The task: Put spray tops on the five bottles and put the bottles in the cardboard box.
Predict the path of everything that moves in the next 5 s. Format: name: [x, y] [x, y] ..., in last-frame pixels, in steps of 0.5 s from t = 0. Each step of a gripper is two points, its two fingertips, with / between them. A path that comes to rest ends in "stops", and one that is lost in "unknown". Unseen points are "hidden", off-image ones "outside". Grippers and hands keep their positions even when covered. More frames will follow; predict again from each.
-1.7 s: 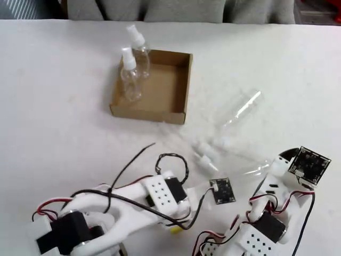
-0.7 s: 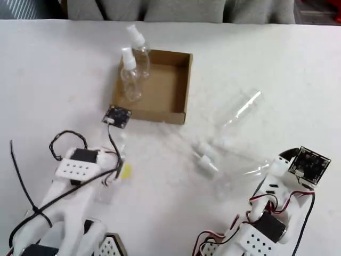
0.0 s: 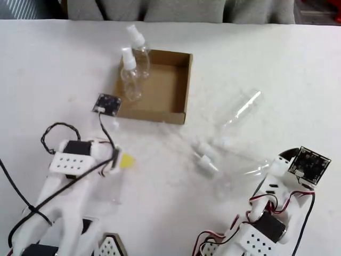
clear plastic bottle: [112, 173] [113, 171] [113, 170] [110, 169] [104, 168] [98, 167] [93, 168] [91, 170] stops
white spray top with tube: [205, 161] [205, 161] [205, 161] [205, 161] [205, 161] [205, 161] [205, 161] hidden [205, 161] [205, 161] [229, 157]
left gripper: [104, 158]/[134, 162] [106, 157]/[136, 161] [108, 155]/[138, 160] [106, 153]/[136, 158] [97, 151]/[126, 155] [88, 149]/[116, 152] [82, 148]/[110, 151] [81, 150]/[108, 152] stops
right gripper: [299, 149]/[304, 153] [299, 149]/[304, 153] [299, 149]/[304, 153] [291, 149]/[296, 152] [270, 148]/[277, 150] [250, 148]/[257, 148] [227, 151]/[236, 147] [199, 161]/[212, 149] [201, 166]/[213, 153] [205, 167]/[215, 158] [231, 166]/[238, 156]

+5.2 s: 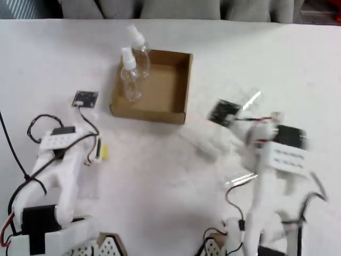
white spray top with tube: [245, 155] [280, 170] [314, 185] [324, 186] [326, 182] hidden hidden hidden hidden hidden hidden
right gripper: [247, 164]/[255, 154] [283, 179]/[290, 170] [319, 195]/[326, 186] [328, 195]/[335, 186] [332, 191]/[339, 181] [326, 155]/[334, 152] [317, 119]/[326, 123] [305, 117]/[315, 122] [306, 119]/[316, 124] [302, 124]/[312, 128] [316, 106]/[327, 111]

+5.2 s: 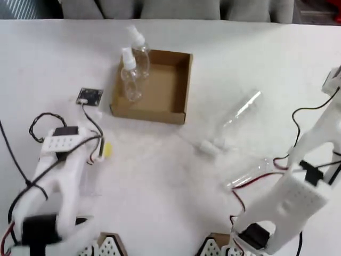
clear plastic bottle: [92, 167] [109, 146] [134, 136] [165, 133] [163, 137] [158, 139] stops
white spray top with tube: hidden hidden [294, 70] [295, 61] [214, 69] [166, 70] [158, 69] [157, 73] [152, 87] [161, 72] [154, 78]
left gripper: [84, 147]/[111, 150] [102, 123]/[130, 131] [131, 114]/[157, 128] [157, 112]/[182, 129] [157, 118]/[180, 136] [152, 119]/[175, 137] [150, 118]/[173, 136] [150, 117]/[174, 134] [149, 117]/[173, 135] [152, 116]/[175, 134] [150, 117]/[174, 134]
right gripper: [328, 93]/[339, 98] [299, 77]/[319, 80] [273, 66]/[310, 68] [257, 60]/[320, 58] [190, 65]/[231, 55] [150, 66]/[178, 53] [143, 66]/[166, 54] [142, 70]/[165, 59] [139, 84]/[158, 74] [145, 68]/[169, 58] [139, 75]/[162, 63]

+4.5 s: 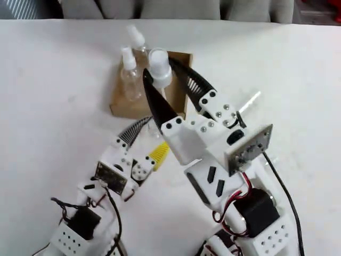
white spray top with tube: [161, 72] [154, 78] [149, 81] [147, 77] [154, 75] [154, 75] [154, 76] [155, 77] [155, 76] [154, 77] [153, 80]
right gripper: [145, 68]/[169, 58] [139, 75]/[162, 63] [134, 80]/[156, 66] [132, 75]/[155, 62] [139, 73]/[161, 61] [140, 73]/[162, 61] [140, 74]/[162, 62] [141, 75]/[163, 63] [141, 74]/[162, 62] [139, 75]/[162, 63] [138, 78]/[161, 66]

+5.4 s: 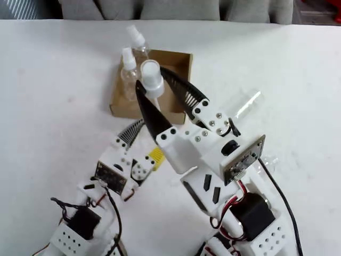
clear plastic bottle: [156, 139] [156, 139] [156, 139] [156, 139] [156, 139] [136, 128] [110, 112] [99, 89] [108, 74] [116, 81] [122, 92]
white spray top with tube: [153, 82] [151, 85] [147, 94] [153, 107] [156, 115] [134, 105] [106, 92] [95, 67] [108, 43] [116, 53] [120, 66]
left gripper: [149, 117]/[173, 134] [148, 117]/[173, 134] [148, 118]/[172, 135] [148, 117]/[173, 133] [149, 117]/[174, 131] [126, 106]/[155, 115] [96, 91]/[131, 94] [84, 67]/[121, 68] [99, 47]/[130, 51] [108, 57]/[135, 58] [113, 69]/[138, 70]
right gripper: [137, 80]/[160, 67] [136, 83]/[158, 70] [134, 93]/[152, 80] [153, 88]/[168, 79] [183, 91]/[193, 87] [211, 116]/[218, 115] [231, 135]/[236, 136] [240, 140]/[245, 142] stops

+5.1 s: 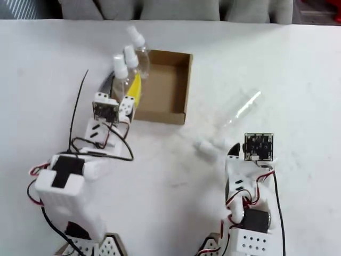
white spray top with tube: [121, 68] [122, 69] [122, 72] [123, 74] [125, 75] [127, 76] stops
left gripper: [114, 71]/[139, 73] [115, 73]/[140, 74] [115, 76]/[139, 77] [114, 80]/[139, 82] [112, 84]/[140, 87] [111, 88]/[140, 91] [108, 91]/[128, 94] [106, 94]/[113, 96] [102, 119]/[110, 120] [99, 143]/[107, 145] [100, 149]/[108, 151]
right gripper: [239, 142]/[245, 144] [239, 142]/[245, 144] [239, 142]/[245, 144] [239, 142]/[245, 144] [239, 142]/[245, 144] [239, 142]/[245, 144] [239, 142]/[245, 144] [239, 142]/[245, 144] [237, 145]/[243, 145] [235, 148]/[241, 147] [238, 117]/[244, 114]

